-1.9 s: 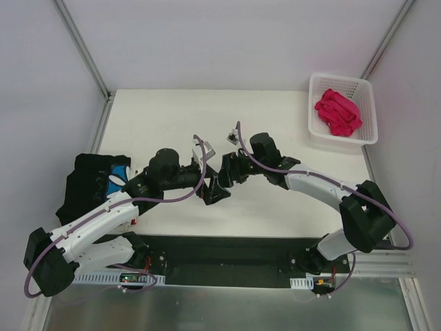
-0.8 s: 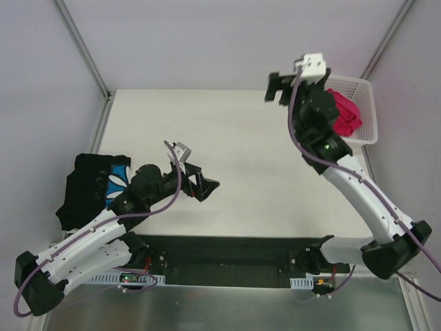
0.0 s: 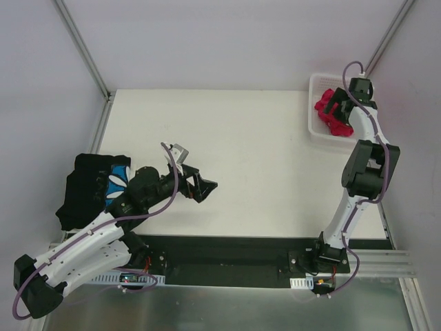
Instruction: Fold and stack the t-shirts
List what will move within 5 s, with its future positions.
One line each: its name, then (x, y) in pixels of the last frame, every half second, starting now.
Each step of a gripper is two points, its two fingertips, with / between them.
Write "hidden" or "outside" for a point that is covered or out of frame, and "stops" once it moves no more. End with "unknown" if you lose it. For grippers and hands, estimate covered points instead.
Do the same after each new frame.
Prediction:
red t-shirt: (338, 112) (338, 112) (337, 112) (321, 77) (288, 100) (249, 177) (249, 177) (249, 177) (249, 177) (246, 171) (220, 155)
robot's left gripper: (199, 169)/(217, 182) (202, 164)/(220, 177) (204, 161)/(223, 174) (204, 167)/(222, 179) (207, 168)/(225, 179) (206, 167)/(223, 179) (214, 190)/(228, 203) (230, 189)/(247, 202) (232, 189)/(248, 201) (235, 188)/(235, 189) (189, 127)/(190, 127)
robot's right gripper: (328, 114)/(347, 124) (337, 113)/(354, 125) (342, 118)/(342, 118) (339, 84)/(339, 85) (315, 59)/(318, 59) (289, 101)/(298, 108) (274, 146)/(286, 153) (273, 149)/(284, 155) (273, 149)/(283, 155) (272, 150)/(283, 156) (271, 154)/(281, 160)

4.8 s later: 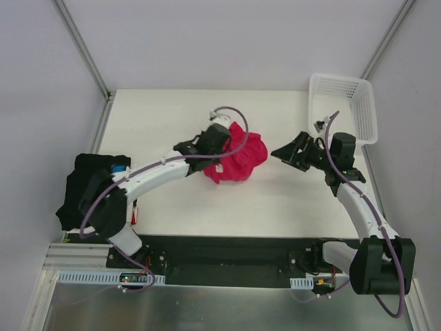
red t-shirt: (235, 154) (190, 159) (179, 158) (178, 158) (178, 158) (178, 158) (178, 158) (170, 156) (167, 156) (167, 156) (189, 147)
robot's left gripper: (211, 151)/(212, 151) (165, 129)/(191, 130) (171, 135)/(197, 137) (176, 154)/(197, 156) (193, 143)/(214, 147) (196, 145)/(216, 153) (184, 145)/(203, 152) (173, 141)/(190, 146) (178, 135)/(194, 140) (187, 140)/(187, 140) (204, 109)/(205, 109)
robot's right gripper: (272, 153)/(282, 159) (271, 154)/(281, 161) (263, 158)/(272, 165) (262, 159)/(271, 165) (262, 160)/(271, 165) (263, 159)/(273, 165) (266, 160)/(275, 166) (266, 159)/(275, 165) (266, 160)/(274, 166) stops

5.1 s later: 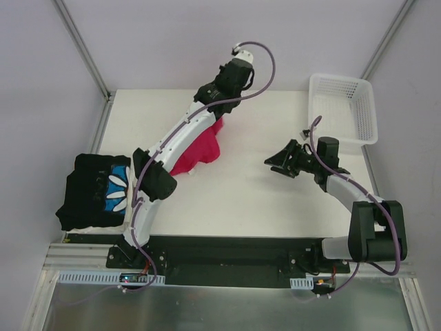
red t-shirt: (197, 143) (191, 144) (179, 172) (187, 177) (192, 171) (196, 162) (197, 162) (197, 162) (196, 163) (217, 162) (248, 159)
robot's left gripper: (218, 85)/(219, 85) (138, 63)/(139, 63) (164, 78)/(165, 78) (184, 71)/(185, 72) (203, 81)/(203, 81) (195, 54)/(195, 55) (192, 69)/(193, 69) (187, 68)/(188, 68) (185, 72)/(185, 72) (180, 75)/(180, 75) (177, 93)/(177, 93)
robot's right gripper: (265, 161)/(271, 167) (263, 161)/(269, 167) (252, 167)/(259, 172) (240, 172)/(248, 177) (239, 172)/(247, 176) (234, 178)/(242, 183) (222, 168)/(230, 173) (214, 161)/(220, 166) (217, 169)/(221, 172) (230, 174)/(230, 174) (281, 144)/(281, 144)

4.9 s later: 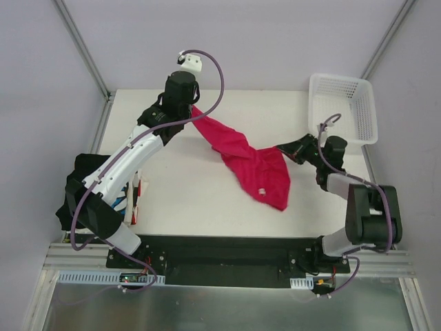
red t-shirt: (248, 159) (249, 159) (249, 158) (248, 158) (247, 158) (245, 158) (243, 159) (243, 159) (242, 154) (236, 128) (238, 124)
robot's left gripper: (176, 91)/(177, 91) (168, 106)/(194, 112) (207, 125)/(230, 135) (237, 146)/(254, 159) (259, 144)/(269, 160) (264, 143)/(272, 158) (270, 143)/(274, 150) (272, 146)/(272, 147) (270, 144)/(270, 144) (268, 71)/(268, 72) (255, 50)/(255, 50)
robot's right gripper: (277, 146)/(277, 146) (282, 145)/(282, 145) (268, 141)/(268, 141) (267, 138)/(267, 138) (265, 138)/(265, 138) (267, 139)/(267, 139) (263, 141)/(263, 141) (265, 140)/(265, 140) (265, 136)/(268, 140) (267, 139)/(272, 143) (258, 146)/(263, 149)

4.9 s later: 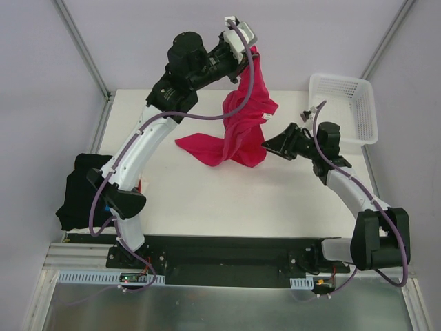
red t-shirt: (238, 124) (232, 126) (229, 118) (222, 123) (215, 128) (215, 128) (216, 117) (217, 106) (212, 127) (211, 130) (211, 132)
robot's left gripper: (257, 52)/(257, 52) (250, 48)/(250, 48) (239, 55)/(239, 55) (215, 57)/(216, 58) (216, 57)/(216, 57) (219, 59)/(219, 59) (218, 58)/(218, 59) (211, 64)/(212, 65) (212, 66)/(213, 67) (215, 66)/(215, 66) (212, 63)/(212, 64)
robot's right gripper: (262, 144)/(266, 148) (219, 156)/(224, 158) (228, 119)/(236, 122) (271, 94)/(285, 96) (253, 133)/(265, 133) (214, 163)/(223, 162) (213, 149)/(222, 149) (247, 101)/(259, 102) (234, 142)/(244, 141) (203, 168)/(211, 166) (184, 195)/(192, 190)

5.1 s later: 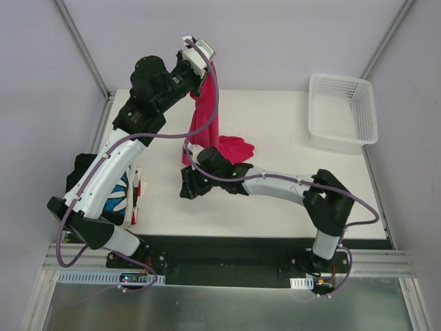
red t-shirt: (212, 132) (214, 132) (226, 125) (233, 125) (235, 124) (236, 125) (238, 125) (240, 128) (253, 142) (252, 150) (236, 157)
robot's left gripper: (212, 63)/(213, 64) (212, 65)/(213, 66) (213, 69)/(214, 70) (214, 71)/(215, 72) (216, 75)/(217, 75) (216, 80)/(216, 80) (214, 85)/(214, 86) (211, 88)/(212, 89) (211, 88)/(212, 89) (206, 86)/(207, 86) (206, 85)/(207, 85)
robot's right gripper: (181, 195)/(190, 190) (189, 177)/(197, 175) (202, 154)/(212, 152) (211, 148)/(222, 146) (219, 144)/(229, 142) (225, 146)/(234, 145) (230, 149)/(236, 148) (234, 152)/(234, 152) (258, 186)/(258, 186) (255, 200)/(255, 200) (260, 182)/(260, 182)

